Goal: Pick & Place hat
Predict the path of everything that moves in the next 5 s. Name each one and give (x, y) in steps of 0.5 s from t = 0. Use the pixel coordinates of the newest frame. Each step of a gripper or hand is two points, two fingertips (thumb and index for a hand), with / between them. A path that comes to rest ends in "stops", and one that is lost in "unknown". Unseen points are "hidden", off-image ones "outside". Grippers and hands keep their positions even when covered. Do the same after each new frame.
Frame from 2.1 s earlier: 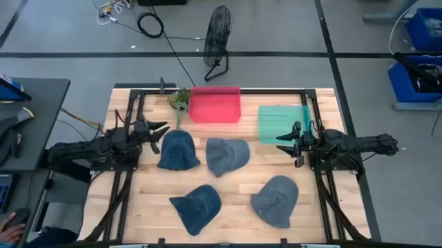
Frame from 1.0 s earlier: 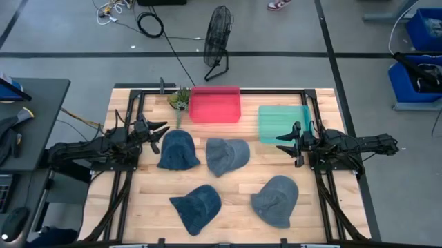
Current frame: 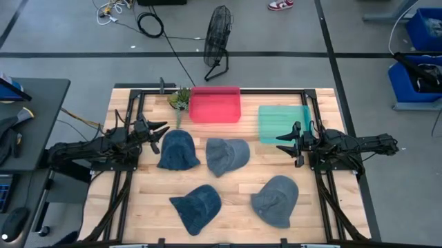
robot's left gripper: (167, 123)/(169, 127) (167, 123)/(169, 127) (167, 123)/(169, 127) (167, 123)/(169, 127) (167, 123)/(169, 127) (167, 122)/(169, 126) (167, 123)/(169, 126) (165, 130)/(164, 135) (184, 124)/(184, 129) (188, 119)/(190, 128) (188, 119)/(190, 130)
robot's right gripper: (277, 146)/(276, 138) (277, 146)/(276, 138) (277, 146)/(276, 138) (277, 146)/(276, 138) (277, 146)/(276, 138) (277, 146)/(276, 138) (278, 144)/(277, 137) (279, 140)/(278, 133) (287, 136)/(284, 127) (274, 189)/(275, 181) (276, 203)/(279, 194)

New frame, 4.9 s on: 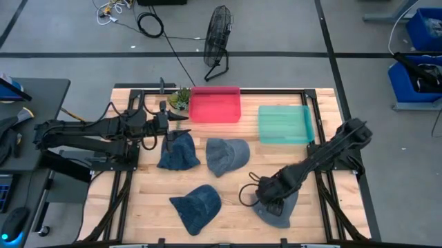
grey cap: (276, 201) (278, 198) (281, 166) (284, 124) (288, 123) (290, 121) (289, 121) (288, 125) (286, 136) stops
green plastic tray: (285, 125) (285, 125) (285, 125) (285, 125) (285, 125) (285, 125) (285, 125) (285, 127) (283, 135) stops
robot's left gripper: (188, 118)/(190, 129) (188, 119)/(190, 130) (189, 118)/(190, 129) (189, 118)/(190, 129) (188, 118)/(190, 129) (188, 119)/(190, 130) (188, 120)/(190, 130) (188, 120)/(190, 130) (188, 120)/(190, 130) (188, 120)/(190, 131) (187, 130)/(189, 139)
robot's right gripper: (275, 203)/(279, 194) (281, 196)/(281, 196) (281, 160)/(281, 159) (295, 116)/(295, 116) (292, 115)/(292, 115) (298, 117)/(298, 116) (294, 120)/(295, 120) (292, 128)/(292, 128) (294, 130)/(297, 127) (277, 127)/(281, 122) (266, 139)/(269, 133)

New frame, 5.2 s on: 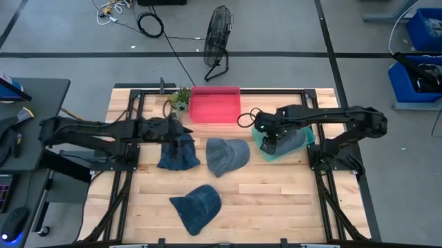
grey cap: (227, 156) (227, 156) (228, 155) (236, 153) (248, 152) (250, 151) (269, 139) (281, 131) (282, 134) stops
robot's left gripper: (193, 132)/(194, 140) (213, 134)/(214, 142) (215, 143)/(216, 147) (224, 141)/(224, 141) (233, 138)/(233, 139) (235, 138)/(236, 140) (232, 131)/(235, 138) (232, 132)/(234, 138) (231, 132)/(233, 139) (229, 130)/(231, 137) (183, 134)/(185, 141)
robot's right gripper: (266, 142)/(269, 135) (277, 144)/(281, 134) (266, 142)/(272, 134) (244, 142)/(249, 135) (239, 145)/(243, 136) (247, 141)/(249, 137) (276, 135)/(276, 134) (287, 120)/(287, 120) (280, 129)/(280, 128) (288, 127)/(291, 122) (269, 137)/(272, 131)

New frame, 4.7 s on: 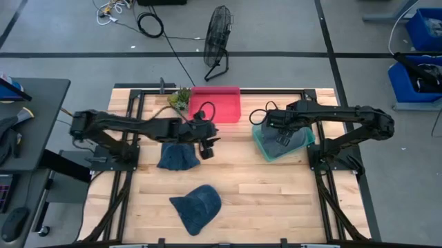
dark blue cap: (178, 151) (178, 151) (179, 151) (180, 151) (190, 147) (204, 128) (217, 105) (219, 95) (219, 90) (208, 106) (210, 107)
human hand: outside outside outside outside outside outside (186, 246)/(188, 238) (190, 240)/(194, 230) (193, 238)/(199, 227) (187, 243)/(191, 232) (187, 243)/(192, 231)
robot's left gripper: (217, 130)/(219, 138) (169, 141)/(172, 148) (163, 147)/(167, 152) (168, 146)/(172, 151) (173, 148)/(174, 149) (195, 120)/(195, 120) (207, 96)/(207, 96) (214, 90)/(214, 90) (217, 86)/(217, 86) (206, 100)/(205, 100) (210, 98)/(208, 102)
robot's right gripper: (285, 129)/(289, 123) (260, 139)/(264, 132) (258, 139)/(262, 133) stops

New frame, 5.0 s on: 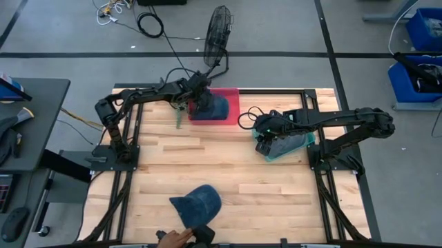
dark blue cap: (197, 208) (197, 208) (197, 208) (197, 208) (197, 203) (198, 196) (210, 147) (219, 103) (219, 98) (218, 102) (217, 103)
human hand: (187, 243)/(192, 231) outside outside outside outside outside outside (181, 247)/(185, 243) (183, 246)/(188, 239) (186, 244)/(191, 233) (189, 242)/(193, 231)
robot's left gripper: (210, 98)/(208, 102) (214, 98)/(213, 104) (195, 162)/(193, 168) (190, 192)/(189, 198) (190, 194)/(189, 199) (191, 189)/(191, 189) (202, 137)/(202, 137) (213, 90)/(213, 91) (212, 91)/(212, 92) (210, 96)/(210, 97) (214, 85)/(213, 91)

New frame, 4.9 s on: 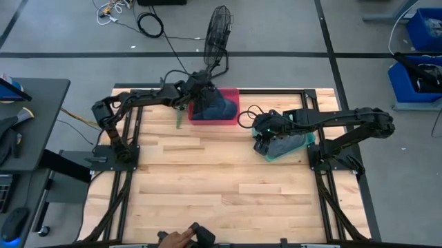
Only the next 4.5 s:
robot's left gripper: (214, 87)/(213, 92) (201, 80)/(203, 87) (165, 104)/(166, 111) (151, 114)/(152, 120) (155, 118)/(156, 124) (167, 123)/(168, 128) (169, 124)/(170, 130) stops
robot's right gripper: (254, 138)/(257, 131) (257, 137)/(260, 130) (273, 132)/(274, 125) (281, 137)/(282, 129) (283, 139)/(283, 132) (280, 143)/(280, 135) stops

